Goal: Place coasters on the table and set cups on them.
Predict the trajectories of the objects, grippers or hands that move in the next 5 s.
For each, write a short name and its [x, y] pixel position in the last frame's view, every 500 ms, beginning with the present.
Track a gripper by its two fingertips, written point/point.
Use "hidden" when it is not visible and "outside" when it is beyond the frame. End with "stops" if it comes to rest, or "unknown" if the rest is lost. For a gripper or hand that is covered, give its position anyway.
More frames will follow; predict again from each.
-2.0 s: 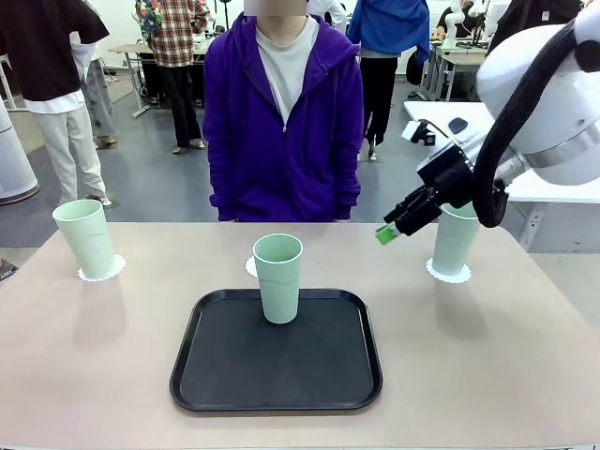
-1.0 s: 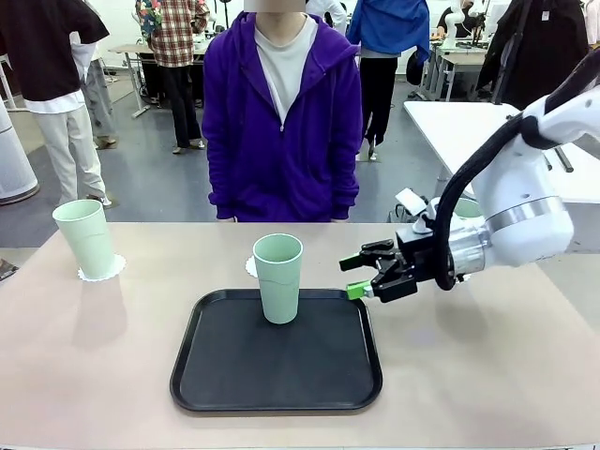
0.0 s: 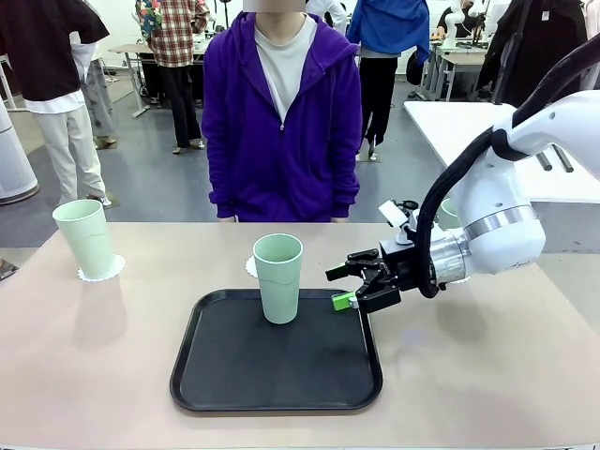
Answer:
robot's right gripper: [327, 278]/[333, 303] [322, 273]/[325, 301] [312, 275]/[314, 300] [307, 276]/[306, 299] [302, 276]/[301, 300] [292, 277]/[292, 301] [286, 280]/[287, 304] [279, 280]/[280, 305] [273, 281]/[273, 306] [260, 288]/[260, 305] [257, 291]/[257, 302]

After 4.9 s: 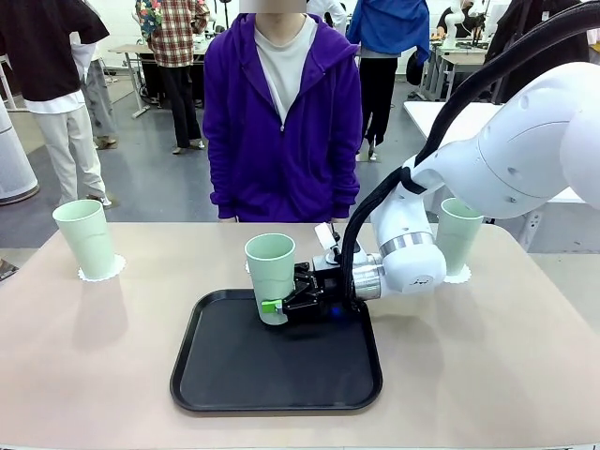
light green cup: [271, 278] [263, 242] [254, 196] [248, 188] [258, 191] [268, 193] [261, 192] [261, 194] [264, 204] [268, 221] [265, 232]
robot's right gripper: [256, 294]/[256, 300] [248, 260]/[249, 278] [236, 206]/[236, 222] [234, 205]/[234, 222] [244, 204]/[244, 220] [257, 206]/[258, 219] [247, 203]/[248, 217] [247, 203]/[249, 217] [250, 220]/[256, 235] [253, 232]/[261, 248] [252, 240]/[258, 255]

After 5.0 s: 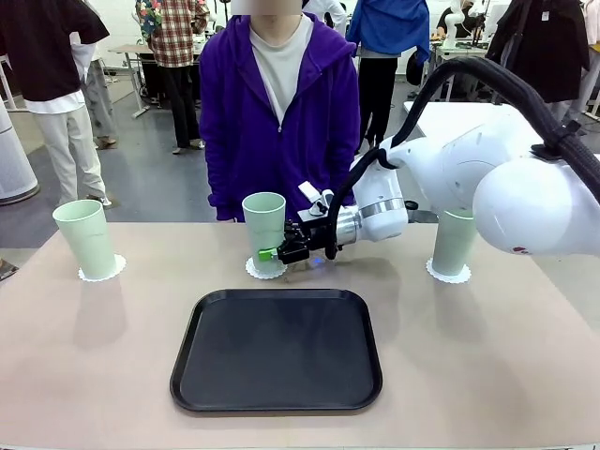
robot's right gripper: [252, 240]/[258, 255] [253, 238]/[258, 253] [253, 241]/[257, 256] [253, 243]/[257, 258] [254, 241]/[259, 258] [254, 242]/[259, 258] [255, 246]/[260, 262] [262, 242]/[266, 257] [268, 239]/[272, 255] [271, 240]/[275, 255] [280, 239]/[283, 254]

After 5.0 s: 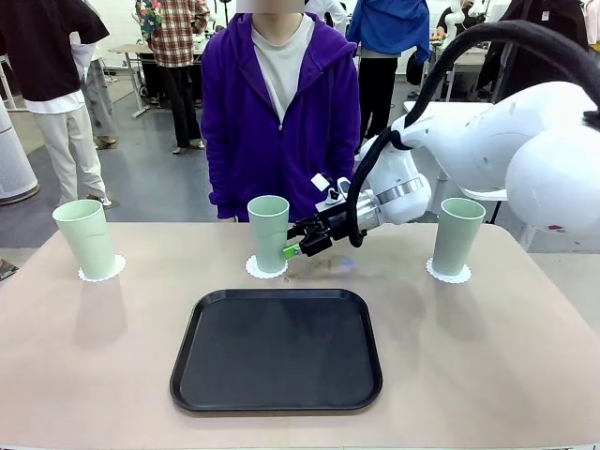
robot's right gripper: [280, 239]/[283, 254] [301, 225]/[302, 238] [334, 204]/[325, 215] [340, 196]/[324, 209] [344, 197]/[328, 210] [343, 197]/[327, 210] [398, 190]/[375, 203] [508, 206]/[472, 211] [560, 241]/[518, 240] [554, 238]/[514, 236] [598, 253]/[581, 215]

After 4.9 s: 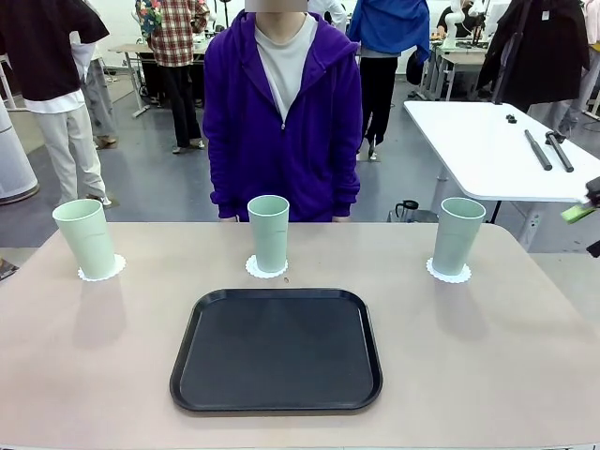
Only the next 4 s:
robot's right gripper: [590, 253]/[565, 221] [593, 243]/outside [586, 253]/[597, 208] [583, 260]/[593, 215] stops

